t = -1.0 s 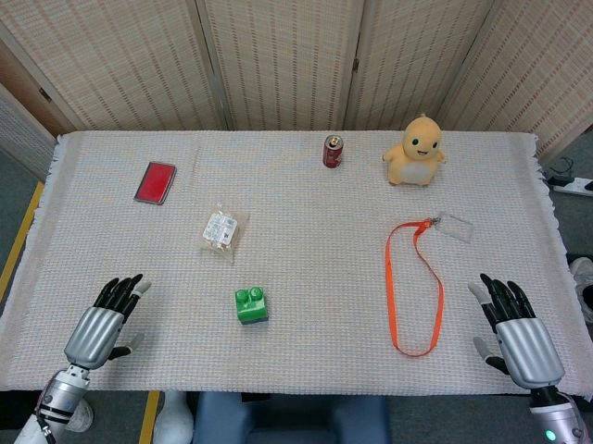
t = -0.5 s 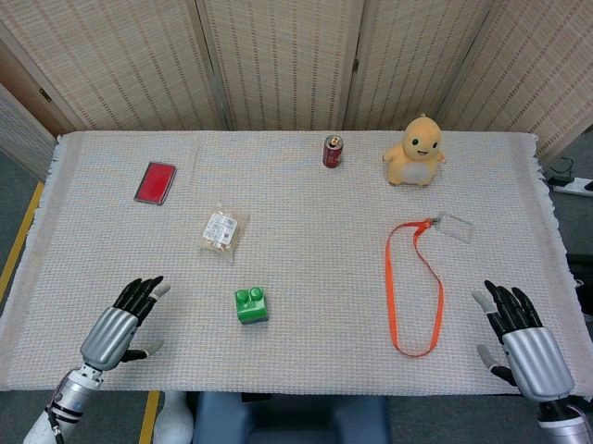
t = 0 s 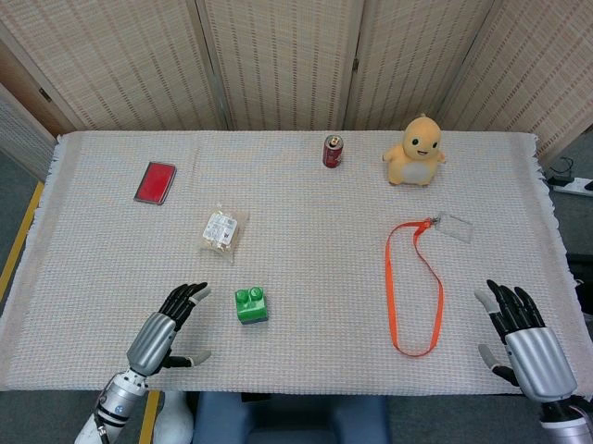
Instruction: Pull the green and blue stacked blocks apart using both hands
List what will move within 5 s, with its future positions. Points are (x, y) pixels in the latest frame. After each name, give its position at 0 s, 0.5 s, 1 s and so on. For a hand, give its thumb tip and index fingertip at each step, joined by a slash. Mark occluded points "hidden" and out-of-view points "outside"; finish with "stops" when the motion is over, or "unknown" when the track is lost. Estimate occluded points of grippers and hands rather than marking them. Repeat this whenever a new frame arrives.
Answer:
blue toy block: (254, 310) (254, 310) (254, 310) (254, 310) (256, 311) (257, 306) (258, 304) (261, 300) (261, 298) (266, 301) (272, 301)
left robot hand: (210, 352)/(210, 290) (241, 339)/(239, 280) (254, 330)/(251, 273) (258, 327)/(256, 268) (261, 323)/(257, 265) (259, 320)/(258, 273) (259, 320)/(256, 272) (260, 315)/(257, 267) (260, 313)/(256, 264) (265, 316)/(261, 266) (271, 316)/(269, 266)
right robot hand: (480, 345)/(476, 291) (487, 341)/(484, 287) (490, 339)/(489, 284) (490, 336)/(489, 281) (490, 334)/(489, 279) (475, 335)/(470, 281) (410, 328)/(402, 275) (343, 324)/(330, 273) (308, 320)/(294, 272) (290, 316)/(275, 268) (277, 316)/(262, 267)

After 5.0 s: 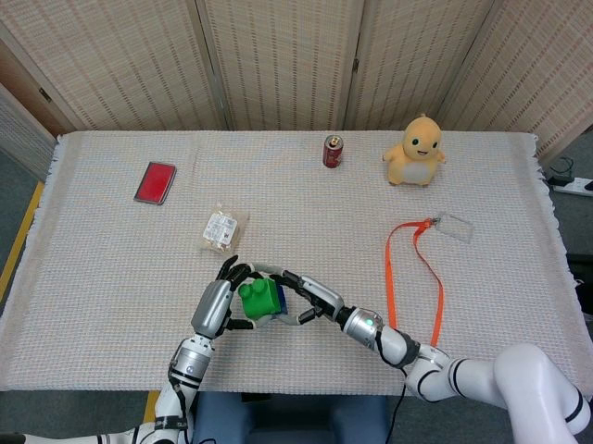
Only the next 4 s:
green toy block: (259, 298) (260, 295) (258, 293) (253, 285) (238, 286) (230, 291) (234, 290) (233, 295) (233, 296)
blue toy block: (272, 301) (267, 301) (266, 300) (275, 297) (308, 286) (340, 275) (346, 268) (330, 266) (326, 265)
left robot hand: (271, 316)/(269, 266) (271, 314)/(268, 264) (270, 313)/(266, 263) (265, 305)/(261, 254) (249, 304)/(246, 256) (239, 307)/(238, 263) (240, 303)/(243, 263) (237, 309)/(248, 266) (175, 321)/(188, 277)
right robot hand: (277, 316)/(262, 267) (273, 316)/(270, 277) (272, 314)/(269, 275) (284, 313)/(274, 277) (319, 302)/(303, 269) (352, 294)/(336, 255) (361, 286)/(348, 244) (375, 283)/(362, 236) (443, 315)/(435, 264)

